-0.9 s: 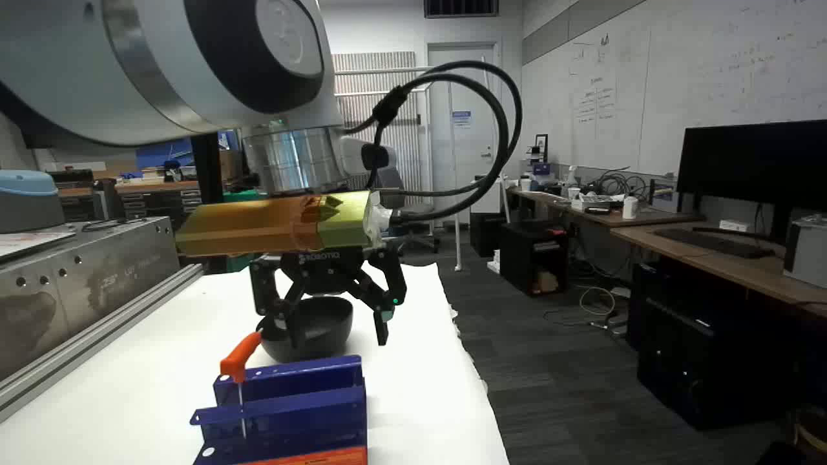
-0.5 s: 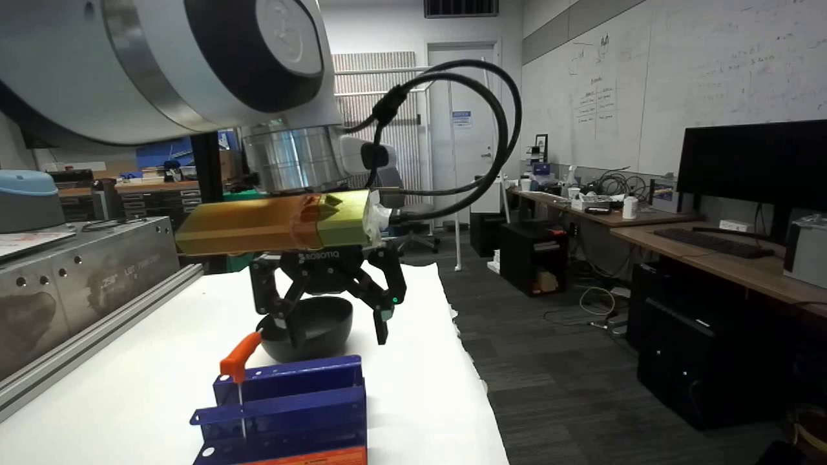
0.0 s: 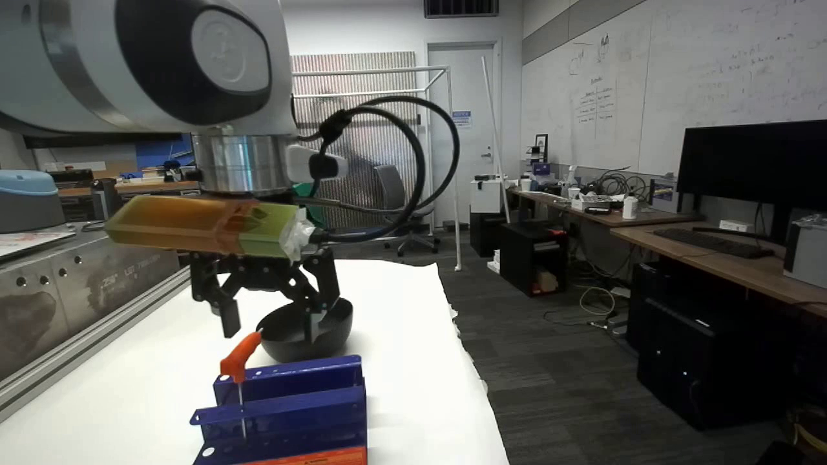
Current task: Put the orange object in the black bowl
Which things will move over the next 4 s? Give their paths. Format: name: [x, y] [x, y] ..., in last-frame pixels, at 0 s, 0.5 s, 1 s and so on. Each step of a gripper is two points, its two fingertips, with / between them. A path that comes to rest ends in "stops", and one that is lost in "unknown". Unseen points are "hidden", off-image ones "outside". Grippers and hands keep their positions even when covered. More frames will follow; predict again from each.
orange T-handle hex key: [239, 369] [239, 369] [229, 369] [239, 339] [262, 291] [285, 243] [309, 258] [333, 289] [354, 315]
blue tool rack with orange label: [287, 418] [287, 418] [283, 418] [286, 414] [293, 408] [301, 403] stops
black robot gripper: [231, 336]/[313, 341] [189, 373]/[257, 376] [210, 392]/[238, 390] [235, 366]/[246, 362] [260, 311]/[270, 306] [284, 255]/[294, 250] [305, 260]/[312, 252] [323, 281]/[329, 268] [340, 298]/[344, 282]

